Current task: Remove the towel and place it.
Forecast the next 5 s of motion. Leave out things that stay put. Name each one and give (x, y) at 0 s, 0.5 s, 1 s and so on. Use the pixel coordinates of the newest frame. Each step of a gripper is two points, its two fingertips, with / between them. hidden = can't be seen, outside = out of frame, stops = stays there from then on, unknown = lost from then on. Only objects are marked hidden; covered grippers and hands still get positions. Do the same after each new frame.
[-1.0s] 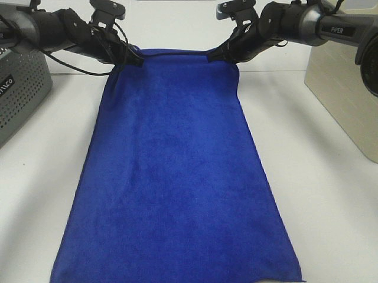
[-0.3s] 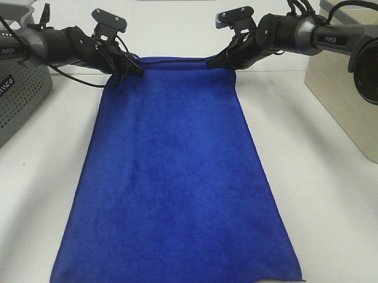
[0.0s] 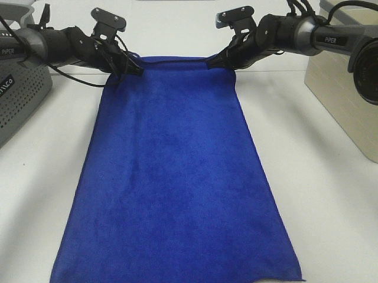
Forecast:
left gripper: (141, 74)/(143, 70) (134, 78)/(141, 68) (105, 59)/(129, 57) (79, 40)/(117, 47) outside outside outside outside outside outside outside
right gripper: (207, 62)/(209, 67) (210, 74)/(220, 81) (225, 59)/(250, 61) (240, 42)/(278, 38) outside outside outside outside outside outside outside

